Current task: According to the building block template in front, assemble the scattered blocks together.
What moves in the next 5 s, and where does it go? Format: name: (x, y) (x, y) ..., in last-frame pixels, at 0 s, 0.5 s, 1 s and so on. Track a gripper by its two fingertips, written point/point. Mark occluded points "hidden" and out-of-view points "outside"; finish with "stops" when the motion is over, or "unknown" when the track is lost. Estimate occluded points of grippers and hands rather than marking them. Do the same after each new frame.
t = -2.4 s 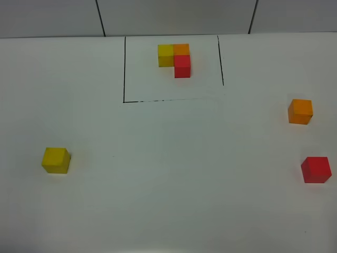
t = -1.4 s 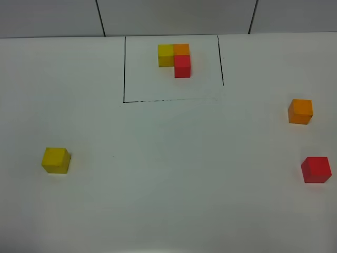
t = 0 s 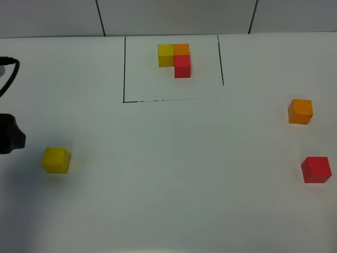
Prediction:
yellow block: (56, 160) (56, 160) (56, 160) (56, 160) (60, 159) (92, 146) (132, 130) (171, 114) (178, 116) stops
left gripper: (21, 147)/(0, 145) (65, 160)/(17, 157) (73, 166)/(26, 166) (67, 169)/(38, 169) (65, 168)/(44, 162) (94, 158)/(79, 146) (131, 144)/(124, 128) (168, 130)/(169, 110) (175, 133)/(176, 112) (176, 133)/(177, 112) (177, 136)/(178, 108)

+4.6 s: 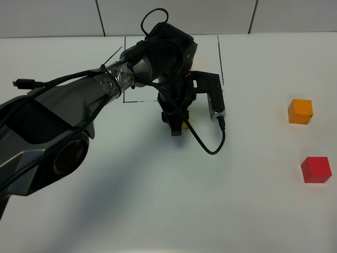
left gripper: (176, 133)/(177, 112) (177, 137)/(178, 107) (180, 117)/(178, 91) (158, 86)/(148, 68) (106, 66)/(72, 44) (53, 71)/(8, 56) (9, 86)/(0, 72) outside outside outside outside

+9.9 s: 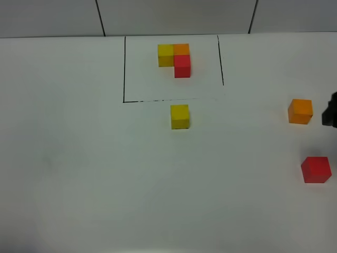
orange block: (300, 111) (300, 111) (300, 111) (301, 112) (304, 113) (247, 119) (219, 117) (205, 118) (203, 118) (203, 118) (198, 115)
right gripper: (324, 124)/(336, 128) (289, 106)/(334, 109) (283, 113)/(327, 114) (285, 117)/(320, 116) (293, 118)/(317, 116) (246, 133)/(249, 114) (224, 131)/(221, 111) (212, 131)/(207, 111) (210, 132)/(205, 112) (211, 132)/(205, 112) (207, 131)/(201, 110)

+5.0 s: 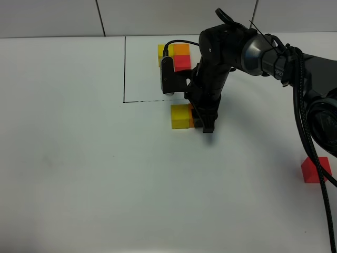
red block: (316, 170) (316, 170) (316, 170) (316, 170) (316, 170) (316, 170) (316, 170) (302, 166) (241, 149) (202, 138) (199, 138)
right gripper: (207, 131)/(201, 110) (206, 131)/(201, 110) (205, 131)/(201, 110) (208, 133)/(205, 104) (236, 132)/(242, 108) (299, 161)/(336, 155) (300, 177)/(335, 175) (292, 178)/(315, 178) (231, 161)/(253, 160) (192, 149)/(214, 147) (188, 149)/(210, 147)

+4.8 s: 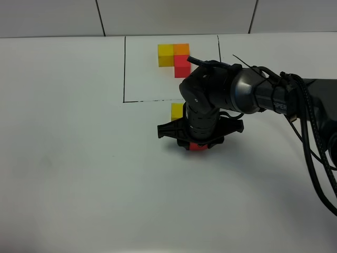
red block: (199, 138) (200, 137) (200, 136) (200, 134) (199, 131) stops
right gripper: (187, 149)/(209, 148) (189, 148)/(211, 147) (189, 148)/(210, 147) (189, 146)/(210, 146) (190, 143)/(210, 142) (190, 142)/(210, 141) (190, 143)/(210, 141) (185, 144)/(216, 141) (180, 145)/(223, 140) (191, 148)/(236, 141) (254, 108)/(297, 105)

